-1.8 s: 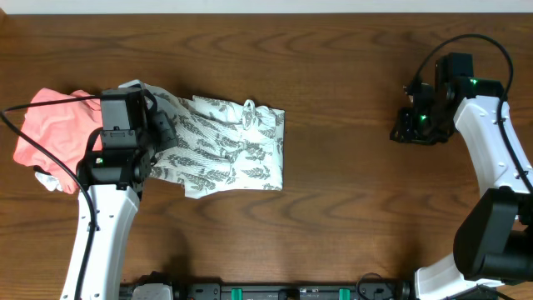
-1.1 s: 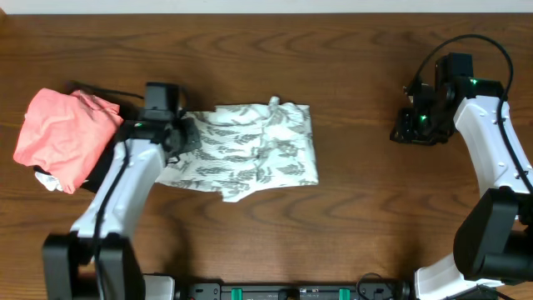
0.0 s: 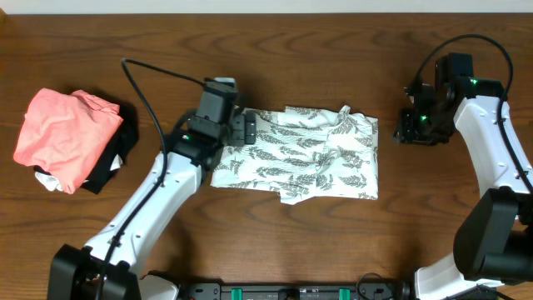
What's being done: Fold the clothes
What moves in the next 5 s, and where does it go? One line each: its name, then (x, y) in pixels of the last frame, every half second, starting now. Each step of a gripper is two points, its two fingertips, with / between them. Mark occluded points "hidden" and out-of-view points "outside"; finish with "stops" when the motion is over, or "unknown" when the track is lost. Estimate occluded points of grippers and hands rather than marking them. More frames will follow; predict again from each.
white fern-print garment: (298, 153) (298, 153) (298, 153) (298, 153) (298, 153) (298, 153) (297, 153) (297, 153) (293, 152) (285, 150) (276, 148)
robot's left gripper: (210, 116)/(251, 119) (271, 130)/(307, 146) (293, 141)/(326, 163) (300, 143)/(325, 173) (304, 145)/(325, 176) (302, 142)/(322, 172) (306, 143)/(317, 160) (303, 138)/(316, 156) (302, 143)/(303, 144) (289, 137)/(289, 138) (262, 130)/(263, 130)

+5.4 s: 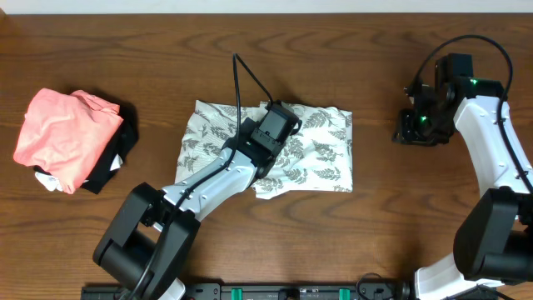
white fern-print garment: (267, 148) (267, 148) (267, 148) (267, 148) (268, 148) (268, 148) (267, 148) (266, 148) (264, 148) (272, 148) (285, 147)
robot's right gripper: (393, 138)/(402, 139) (352, 140)/(353, 140) (333, 155)/(334, 155) (348, 154)/(348, 154) (353, 155)/(355, 155) (340, 134)/(348, 133) (346, 137)/(363, 136) (345, 146)/(367, 145) (331, 153)/(349, 153) (343, 156)/(343, 156) (362, 155)/(362, 155)

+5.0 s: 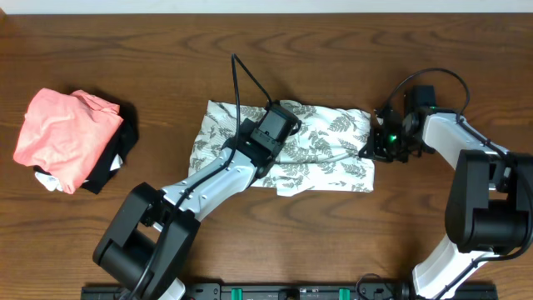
white fern-print garment: (285, 147) (289, 148) (295, 147) stops
robot's left gripper: (257, 130)/(257, 131) (257, 130)/(258, 131) (257, 130)/(258, 131) (257, 130)/(257, 131) (255, 129)/(259, 132) (259, 130)/(277, 141) (281, 137)/(292, 143) (267, 120)/(268, 120) (287, 160)/(288, 160) (281, 157)/(294, 160) (265, 121)/(281, 123)
robot's right gripper: (362, 155)/(362, 155) (367, 155)/(367, 155) (373, 154)/(373, 154) (371, 152)/(377, 154) (382, 136)/(389, 137) (384, 132)/(392, 133) (384, 136)/(391, 138) (384, 138)/(391, 139) (384, 139)/(391, 140) (381, 145)/(393, 147) (375, 143)/(388, 146)

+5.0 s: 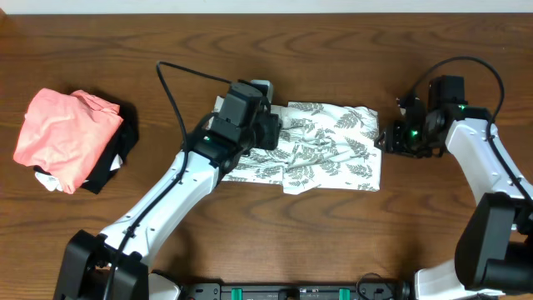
white fern-print garment: (292, 144) (284, 143) (287, 142) (336, 135) (385, 119) (385, 115) (373, 109) (360, 107) (352, 109) (345, 111) (337, 113)
robot's left gripper: (265, 121)/(281, 123) (254, 124)/(270, 125) (254, 125)/(270, 127) (251, 128)/(268, 130) (251, 128)/(268, 130) (254, 122)/(270, 124) (272, 116)/(287, 118) (281, 122)/(296, 125) (283, 129)/(298, 132) (305, 140)/(319, 145) (308, 143)/(321, 148)
robot's right gripper: (375, 143)/(388, 146) (364, 149)/(376, 153) (353, 150)/(353, 150) (418, 149)/(418, 149) (448, 109)/(448, 109) (436, 99)/(436, 99) (416, 83)/(416, 83) (385, 86)/(385, 86) (386, 80)/(386, 80) (380, 70)/(380, 70) (331, 96)/(331, 96)

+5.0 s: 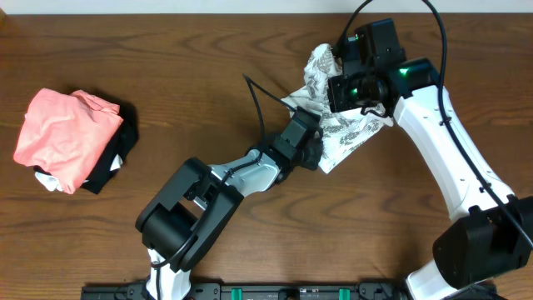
white fern-print garment: (337, 113) (335, 116) (332, 120) (324, 127) (322, 128) (324, 130) (326, 133) (325, 133) (322, 133) stops
robot's left gripper: (308, 143)/(321, 148) (297, 148)/(311, 152) (277, 136)/(292, 138) (270, 138)/(285, 140) (223, 138)/(239, 137) (233, 122)/(246, 121) (283, 136)/(292, 140) (290, 125)/(298, 129) (276, 117)/(284, 121) (271, 125)/(279, 128) (255, 99)/(271, 104)
robot's right gripper: (331, 96)/(331, 96) (332, 103)/(332, 103) (326, 113)/(326, 113) (307, 123)/(312, 121) (298, 127)/(306, 124) (330, 115)/(341, 113) (354, 123)/(358, 123) (348, 126)/(351, 126) (346, 146)/(349, 146) (345, 151)/(348, 151) (348, 111)/(352, 110)

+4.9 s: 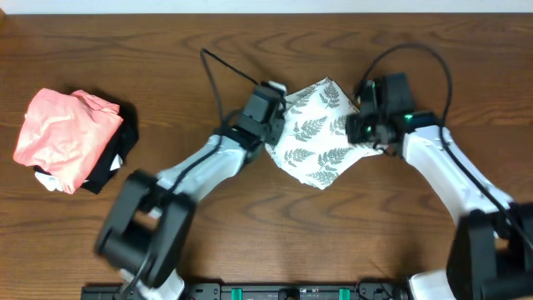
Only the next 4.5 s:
white fern-print garment: (321, 133) (322, 137) (323, 140) (339, 148) (338, 141) (316, 155) (313, 180) stops
robot's left gripper: (261, 111)/(276, 116) (237, 101)/(254, 105) (235, 107)/(252, 110) (236, 104)/(253, 108) (236, 104)/(253, 107) (236, 104)/(253, 107) (234, 103)/(251, 106) (224, 142)/(239, 142) (252, 176)/(265, 177) (247, 184)/(262, 186)
robot's right gripper: (347, 124)/(351, 124) (341, 102)/(344, 102) (326, 124)/(332, 122) (344, 146)/(351, 141) (344, 118)/(358, 107) (311, 147)/(321, 133) (314, 146)/(328, 128) (323, 144)/(342, 125) (330, 140)/(351, 123) (330, 140)/(351, 123)

